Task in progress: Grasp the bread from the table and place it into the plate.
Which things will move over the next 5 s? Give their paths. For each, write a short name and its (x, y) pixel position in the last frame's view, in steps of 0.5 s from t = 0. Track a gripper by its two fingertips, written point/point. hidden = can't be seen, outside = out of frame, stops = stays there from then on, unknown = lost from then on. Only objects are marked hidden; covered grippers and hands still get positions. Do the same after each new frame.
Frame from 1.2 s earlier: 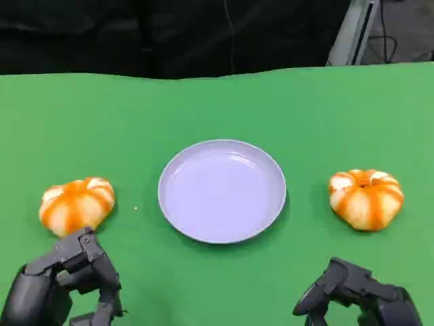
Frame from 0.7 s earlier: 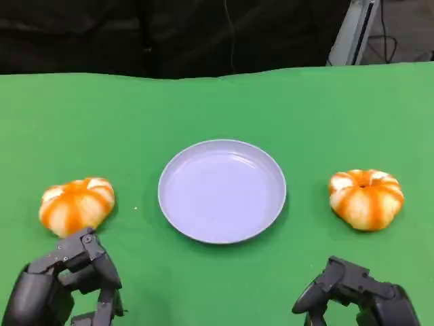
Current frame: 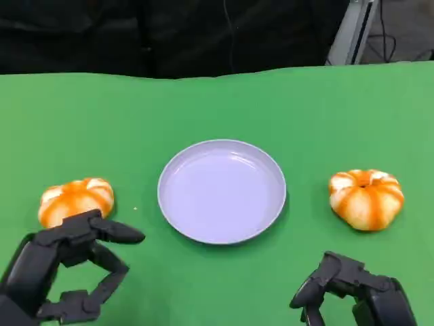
orange striped bread roll: (77, 206) (77, 206) (77, 206) (77, 206) (77, 206) (77, 206) (89, 188) (105, 167) (145, 166) (191, 170) (213, 178)
left gripper: (126, 268)/(144, 238) (119, 270)/(130, 196) (108, 250)/(116, 169) (96, 233)/(102, 158) (88, 223)/(95, 167) (85, 220)/(96, 181) (103, 205)/(113, 169) (127, 187)/(132, 151) (161, 188)/(174, 150) (198, 194)/(221, 154) (222, 200)/(246, 146)

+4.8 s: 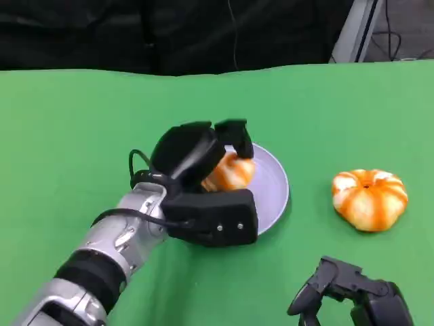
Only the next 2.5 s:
orange striped bread roll: (219, 173) (203, 187) stops
left gripper: (220, 197)/(249, 156) (224, 206)/(243, 132) (237, 205)/(239, 122) (199, 237)/(201, 175) (161, 269)/(163, 229) (138, 289)/(140, 261)

